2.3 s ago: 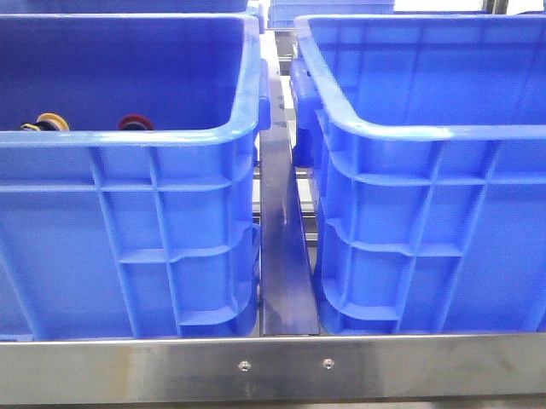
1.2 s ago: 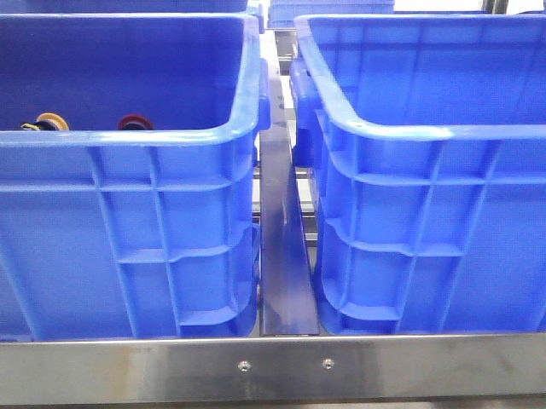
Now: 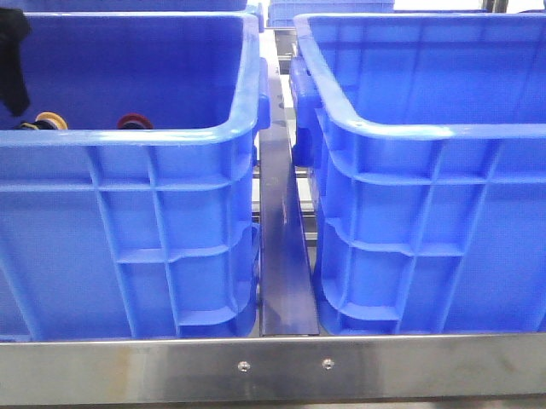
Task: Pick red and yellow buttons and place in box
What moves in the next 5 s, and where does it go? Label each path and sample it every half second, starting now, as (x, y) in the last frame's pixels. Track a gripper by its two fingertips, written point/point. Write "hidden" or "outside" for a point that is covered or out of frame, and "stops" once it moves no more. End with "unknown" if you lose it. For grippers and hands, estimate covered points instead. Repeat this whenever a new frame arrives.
yellow push button: (44, 131) (44, 131) (38, 118) (36, 57) (142, 16) (207, 0) (218, 1) stops
robot's left gripper: outside/(4, 107) outside/(42, 146) (7, 141)/(30, 141) outside outside outside outside stops

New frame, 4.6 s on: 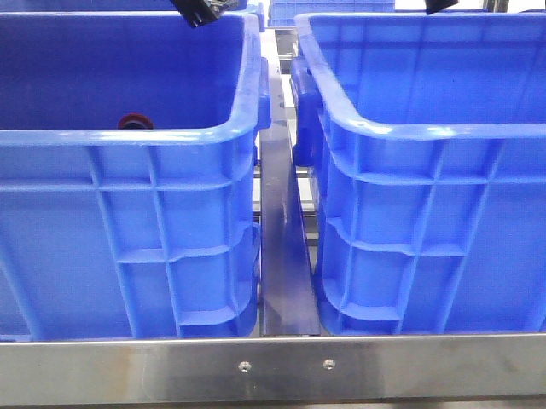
yellow push button: (218, 2) (218, 2) (329, 1) (428, 18) (446, 92) (445, 121) hidden hidden hidden hidden hidden
robot's left gripper: outside outside outside outside outside outside outside outside (53, 77)/(100, 63) (93, 131)/(136, 123) (105, 153)/(146, 146)
robot's right gripper: outside outside outside outside (457, 64)/(489, 64) (447, 95)/(477, 96) (443, 95)/(479, 95) (479, 30)/(521, 32) outside outside outside

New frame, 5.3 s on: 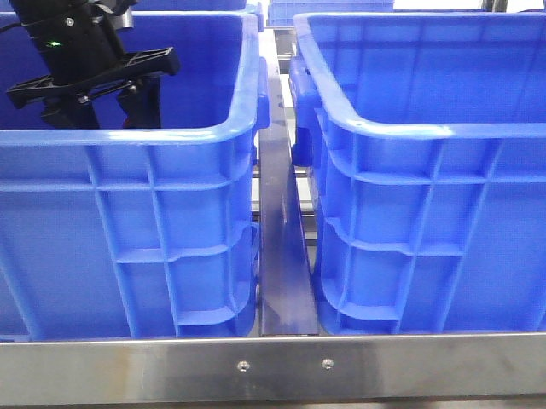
red push button: (135, 133) (154, 84) (173, 35) (265, 30) (289, 34) (289, 34) (286, 31) (312, 16) (416, 12) (503, 52) (506, 108)
robot's left gripper: (106, 154)/(146, 147) (113, 145)/(139, 140) (131, 47)/(155, 36) (244, 38)/(272, 23) (251, 42)/(280, 27) (252, 43)/(281, 27) (251, 43)/(284, 25) (252, 2)/outside outside stops
robot's right gripper: outside outside outside outside outside/(362, 4) outside/(344, 29) outside/(342, 17) outside outside outside (523, 87)/outside

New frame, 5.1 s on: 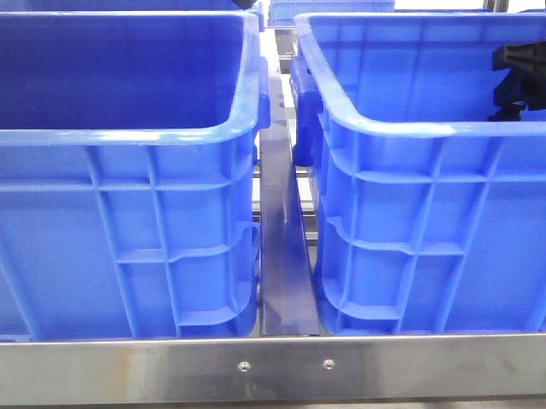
robot's left gripper: outside outside outside outside (191, 2)/outside outside outside outside outside stops
robot's right gripper: (521, 97)/outside (519, 100)/outside (512, 100)/outside (536, 60)/outside outside outside outside outside outside outside outside

